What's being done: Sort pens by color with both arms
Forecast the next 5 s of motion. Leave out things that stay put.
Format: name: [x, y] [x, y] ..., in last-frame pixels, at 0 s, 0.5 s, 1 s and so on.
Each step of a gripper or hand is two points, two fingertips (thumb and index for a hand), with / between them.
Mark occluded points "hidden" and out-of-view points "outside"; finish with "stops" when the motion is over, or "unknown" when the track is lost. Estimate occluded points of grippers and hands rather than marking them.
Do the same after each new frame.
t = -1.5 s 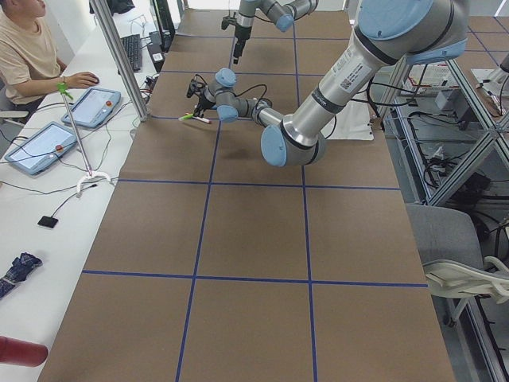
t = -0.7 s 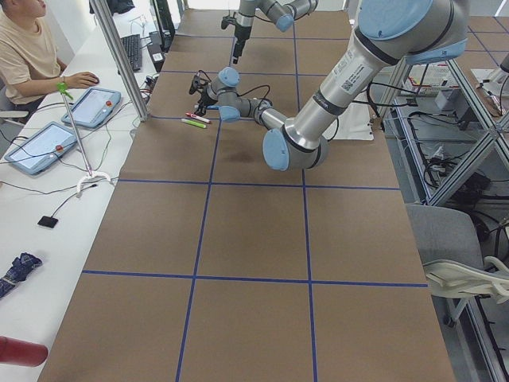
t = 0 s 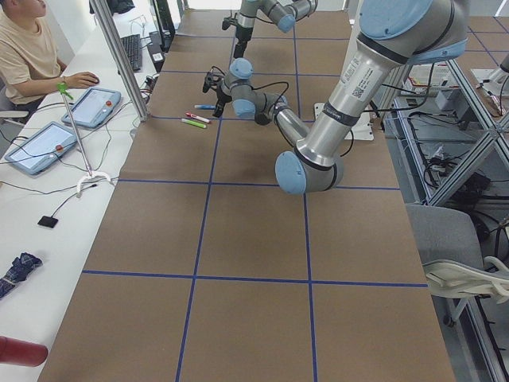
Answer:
robot's left gripper: [216, 115]/[220, 99] [235, 107]/[238, 92] [240, 110]/[243, 94] [245, 114]/[248, 98] stops
robot's right gripper: [236, 65]/[241, 59] [238, 70]/[243, 64] [238, 81]/[244, 74] [242, 88]/[247, 82] [249, 95]/[252, 90] [252, 101]/[255, 96] stops

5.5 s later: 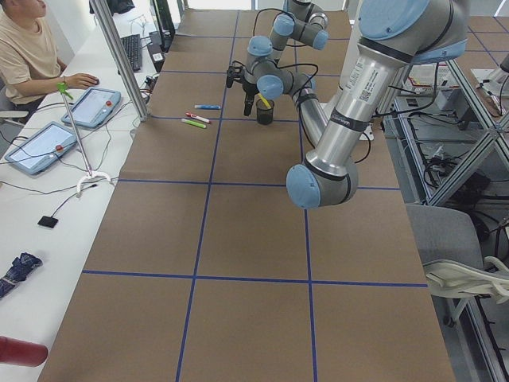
yellow highlighter pen: [264, 100] hidden hidden hidden [211, 90] [197, 93] [193, 97] [190, 102] [190, 107] [192, 112] [195, 117]
robot's left gripper: [246, 115]/[249, 99] [246, 115]/[249, 98] [246, 114]/[249, 98] [247, 114]/[250, 98] [248, 117]/[251, 101] [249, 117]/[251, 101] [249, 117]/[252, 100] [245, 125]/[250, 108] [239, 134]/[246, 117] stops
robot's right gripper: [257, 91]/[258, 90] [252, 76]/[252, 75] [239, 65]/[240, 63] [223, 71]/[224, 69] [205, 78]/[207, 77] [192, 80]/[194, 79] [186, 84]/[188, 83] [185, 88]/[187, 87] [185, 96]/[187, 94] [192, 107]/[194, 106] [192, 109]/[194, 108]

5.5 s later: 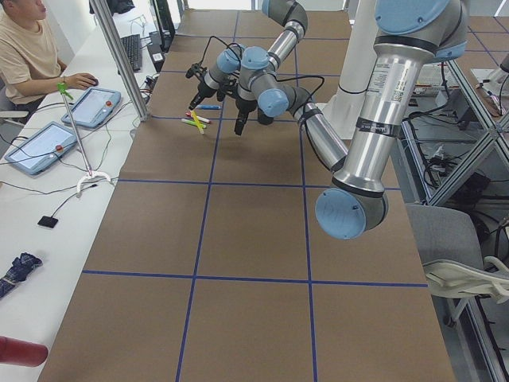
yellow highlighter pen: [197, 122] [189, 128] [188, 128] [188, 128] hidden hidden hidden hidden [188, 128] stops
human hand on the right: [89, 77]/[98, 80] [89, 77]/[98, 80] [92, 74]/[101, 77] [101, 64]/[111, 66] [109, 61]/[119, 62] [116, 61]/[125, 63] [106, 67]/[115, 69] [95, 74]/[104, 76] [89, 77]/[98, 80] stops
robot's left gripper: [238, 134]/[245, 117] [238, 134]/[245, 117] [238, 135]/[244, 118] [233, 140]/[239, 123] [215, 156]/[225, 140] [192, 190]/[205, 170] [184, 237]/[197, 211] [206, 277]/[215, 247] [219, 282]/[223, 252] [220, 281]/[223, 251] [217, 273]/[222, 243]
robot's right gripper: [191, 109]/[193, 106] [189, 109]/[193, 104] [186, 106]/[194, 98] [193, 90]/[198, 80] [204, 65]/[205, 54] [217, 39]/[214, 30] [233, 19]/[229, 11] [244, 5]/outside stops

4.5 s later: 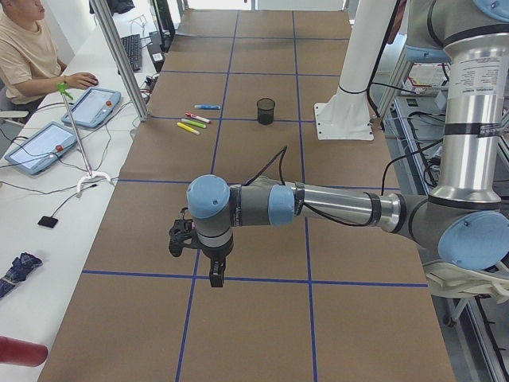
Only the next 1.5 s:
human hand on the right: [89, 77]/[98, 80] [89, 77]/[98, 80] [72, 76]/[78, 79] [56, 76]/[59, 79]

